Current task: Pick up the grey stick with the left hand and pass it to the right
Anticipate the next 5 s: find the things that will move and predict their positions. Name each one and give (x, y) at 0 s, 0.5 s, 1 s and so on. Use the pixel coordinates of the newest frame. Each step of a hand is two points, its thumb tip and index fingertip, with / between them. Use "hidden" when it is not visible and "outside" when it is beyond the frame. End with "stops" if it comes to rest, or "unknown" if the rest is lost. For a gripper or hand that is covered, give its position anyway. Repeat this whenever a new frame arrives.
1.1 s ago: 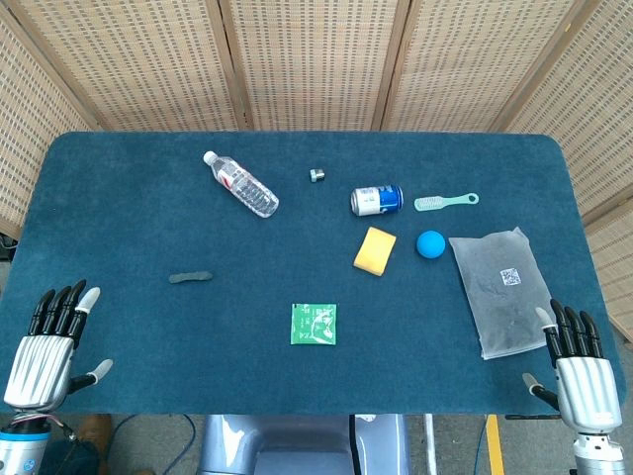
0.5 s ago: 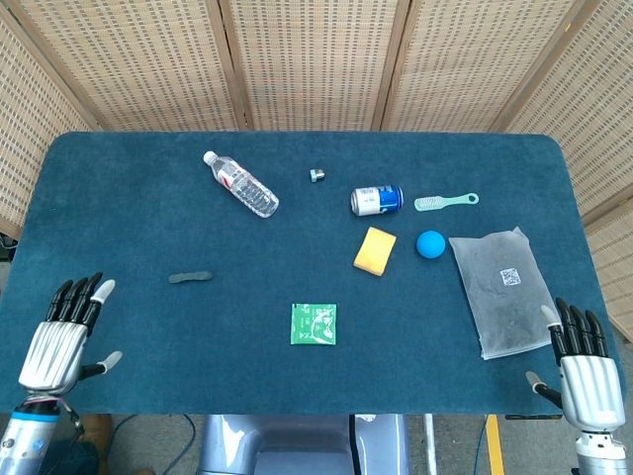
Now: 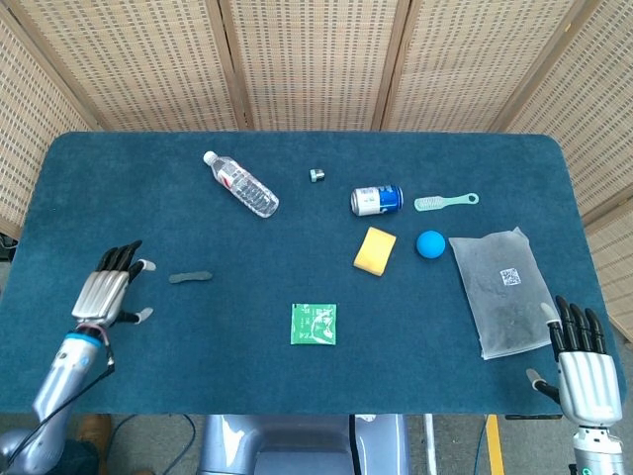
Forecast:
grey stick: (191, 277) (191, 277) (191, 277) (191, 277) (191, 277) (191, 277) (189, 275) (201, 274) (247, 278) (316, 288) (350, 291)
left robot hand: (151, 310)/(154, 267) (178, 285)/(181, 266) (179, 283)/(181, 266) (181, 286)/(182, 272) (183, 284)/(183, 273) (183, 282)/(183, 274) (182, 279)/(182, 272) (193, 277)/(193, 270) (238, 282)/(239, 274) (309, 293)/(312, 284) (341, 295)/(344, 287)
right robot hand: (528, 370)/(543, 304) (532, 367)/(547, 301) (531, 368)/(546, 302) (531, 368)/(545, 302) (530, 368)/(544, 302) (530, 369)/(545, 302) (530, 369)/(545, 302) (527, 362)/(540, 295) (505, 344)/(511, 283) (457, 324)/(450, 277) (402, 310)/(390, 274)

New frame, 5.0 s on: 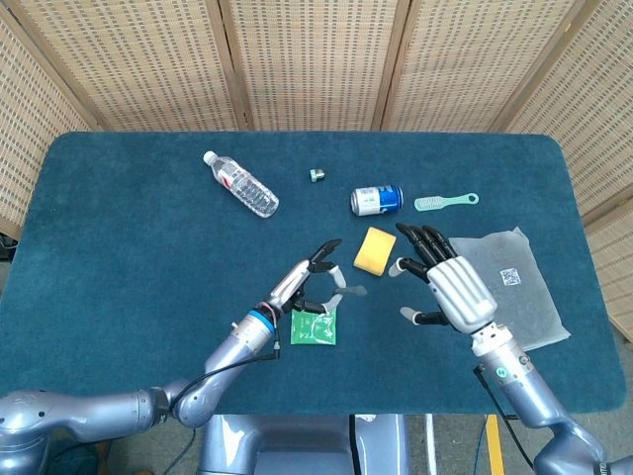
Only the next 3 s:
grey stick: (350, 291) (360, 290) (363, 292) (366, 292) (366, 290) (376, 283) (395, 284)
left robot hand: (341, 295)/(344, 287) (350, 294)/(353, 286) (354, 295)/(356, 288) (357, 296)/(359, 288) (355, 294)/(357, 286) (319, 273)/(321, 268) (244, 246)/(246, 241)
right robot hand: (402, 310)/(390, 274) (380, 301)/(372, 280) (374, 297)/(370, 284) (372, 292)/(368, 287) (374, 292)/(370, 286) (392, 282)/(388, 276) (411, 278)/(407, 273)

